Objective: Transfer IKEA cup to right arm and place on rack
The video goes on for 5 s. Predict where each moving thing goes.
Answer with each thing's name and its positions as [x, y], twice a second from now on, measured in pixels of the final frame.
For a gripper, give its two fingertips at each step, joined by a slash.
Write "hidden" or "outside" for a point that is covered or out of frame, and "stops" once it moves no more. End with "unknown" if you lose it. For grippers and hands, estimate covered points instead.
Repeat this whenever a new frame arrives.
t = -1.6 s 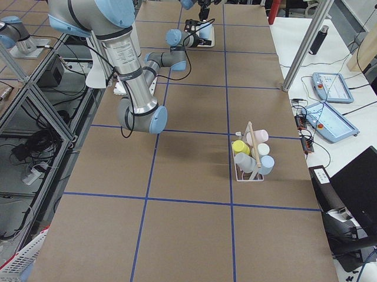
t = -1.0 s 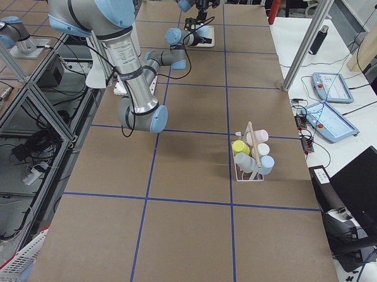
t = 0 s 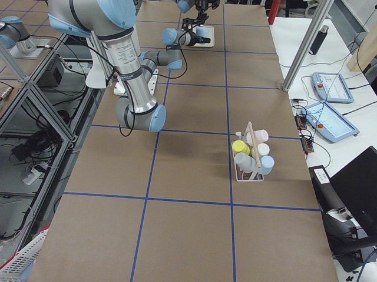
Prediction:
light blue cup: [202, 33] [202, 34] [201, 34] [207, 38] [212, 43] [218, 58] [224, 80] [229, 100] [232, 109] [235, 118] [236, 125]
robot's left gripper: [200, 32]/[200, 32] [200, 32]/[200, 32] [200, 32]/[202, 30] [203, 28]/[207, 25] [210, 24]/[212, 24] [215, 12]/[213, 16] [216, 5]/[213, 10] stops
robot's right gripper: [198, 40]/[209, 41] [198, 39]/[208, 40] [199, 39]/[207, 39] [201, 40]/[210, 41] [207, 45]/[215, 46] [215, 57]/[224, 59] [221, 78]/[232, 80] [225, 106]/[238, 106] [229, 120]/[243, 117] [230, 127]/[244, 123] [230, 132]/[244, 128]

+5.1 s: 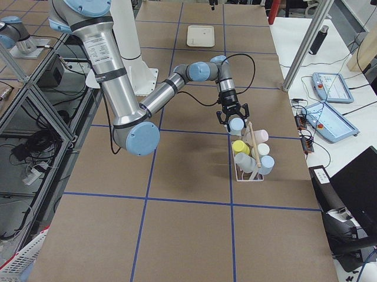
light blue cup: [236, 126] [235, 130] [235, 134] [234, 138] stops
robot's left gripper: [216, 5]/[213, 10] [216, 5]/[213, 10] [216, 5]/[213, 10] [216, 5]/[213, 10] [217, 2]/[214, 7] outside outside outside outside stops
robot's right gripper: [230, 132]/[244, 129] [232, 135]/[246, 130] [235, 135]/[250, 130] [233, 127]/[252, 121] [228, 119]/[248, 119] [228, 129]/[245, 137] [227, 148]/[238, 164] [216, 164]/[221, 183] [206, 174]/[207, 195] [205, 175]/[206, 196] [204, 176]/[205, 196]

